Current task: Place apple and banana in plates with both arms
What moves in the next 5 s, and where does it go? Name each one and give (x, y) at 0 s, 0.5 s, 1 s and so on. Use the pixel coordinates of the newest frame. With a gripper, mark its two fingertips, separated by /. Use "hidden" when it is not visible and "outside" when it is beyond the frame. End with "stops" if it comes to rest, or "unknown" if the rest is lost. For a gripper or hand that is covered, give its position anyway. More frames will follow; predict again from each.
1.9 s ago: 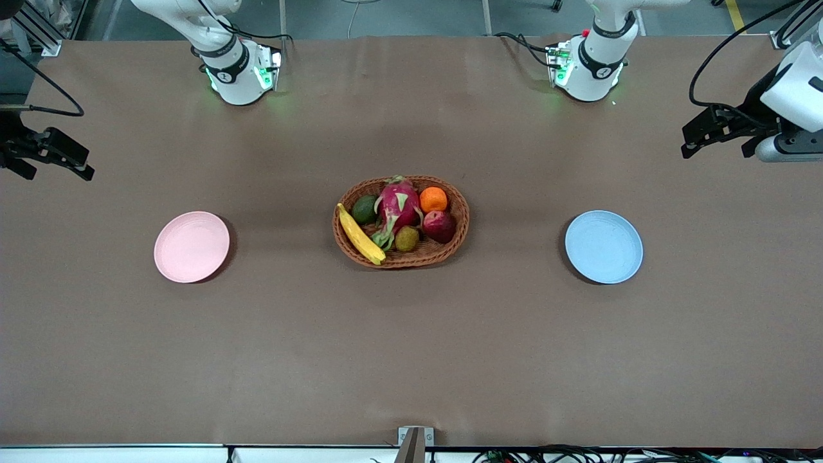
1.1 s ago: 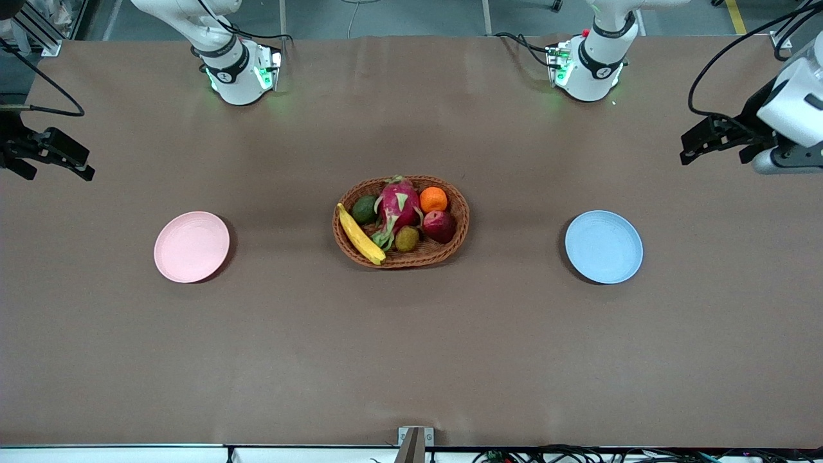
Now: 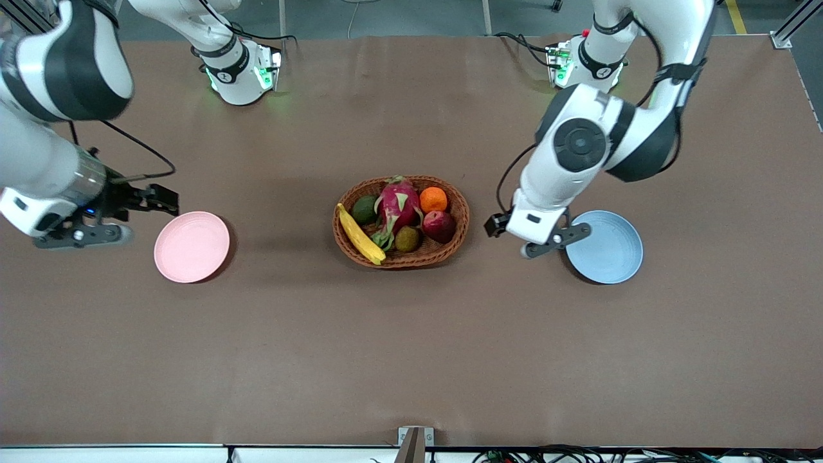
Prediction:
red apple: (438, 226) (438, 226) (438, 226) hidden hidden hidden (481, 222) (573, 235) (609, 236) stops
robot's left gripper: (496, 234)/(533, 219) (453, 233)/(485, 215) (433, 238)/(458, 216) (428, 237)/(452, 214) (429, 236)/(448, 219) (431, 237)/(449, 219) (474, 239)/(494, 217) (570, 254)/(592, 236) (601, 247)/(625, 233) (597, 246)/(621, 236) (591, 247)/(613, 237)
robot's right gripper: (132, 218)/(178, 213) (244, 235)/(285, 220) (306, 248)/(340, 231) (341, 255)/(366, 240) (351, 260)/(372, 247) (356, 258)/(376, 245) (359, 258)/(379, 246) (366, 256)/(386, 244) (368, 258)/(387, 245) stops

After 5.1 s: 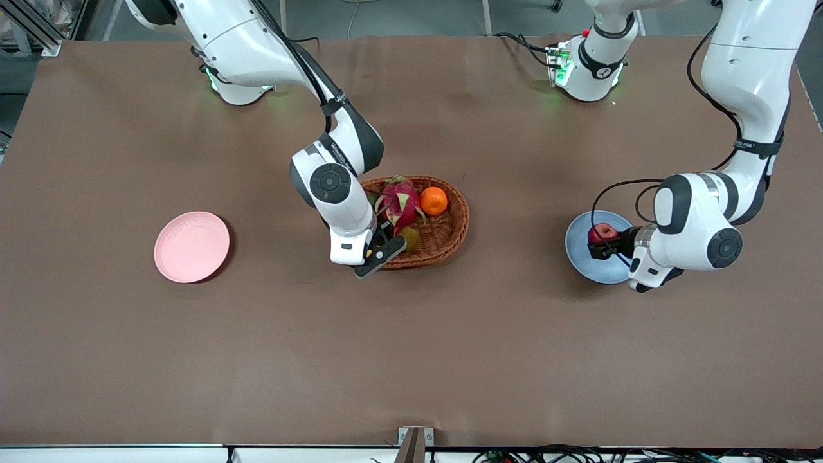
yellow banana: hidden hidden hidden hidden hidden (195, 239) (178, 242) (190, 245) (201, 248) stops
robot's left gripper: (591, 247)/(613, 237) (596, 248)/(618, 237) (598, 251)/(626, 237) (612, 257)/(642, 242) (649, 259)/(684, 245) (673, 224)/(718, 213) (687, 175)/(739, 167) (691, 162)/(744, 156) (680, 162)/(733, 157) (682, 162)/(735, 158) (688, 161)/(744, 160)
robot's right gripper: (366, 263)/(384, 250) (369, 263)/(384, 251) (372, 264)/(384, 255) (349, 260)/(363, 251) (237, 280)/(252, 276) (190, 268)/(204, 266) (167, 274)/(181, 271) (176, 273)/(197, 269) (119, 267)/(157, 259) (56, 225)/(104, 220) (14, 210)/(68, 206)

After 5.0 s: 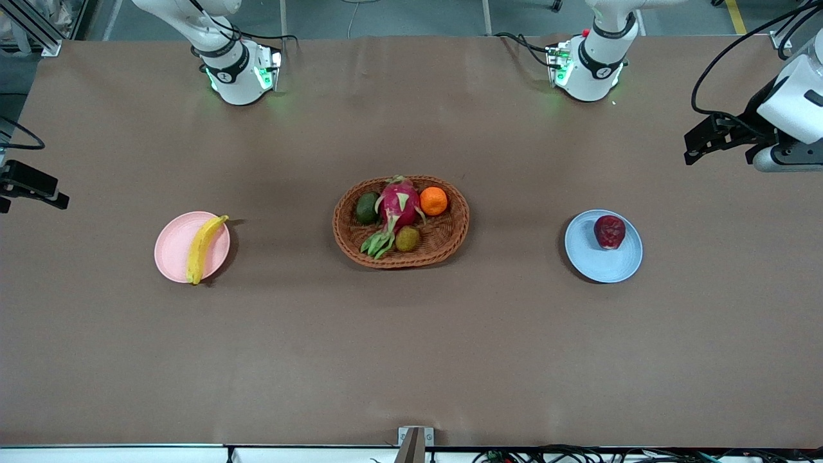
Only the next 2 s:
robot's right gripper: (14, 210)/(68, 206) (9, 212)/(66, 212) (7, 203)/(64, 203) (11, 187)/(67, 188) (13, 183)/(68, 185)

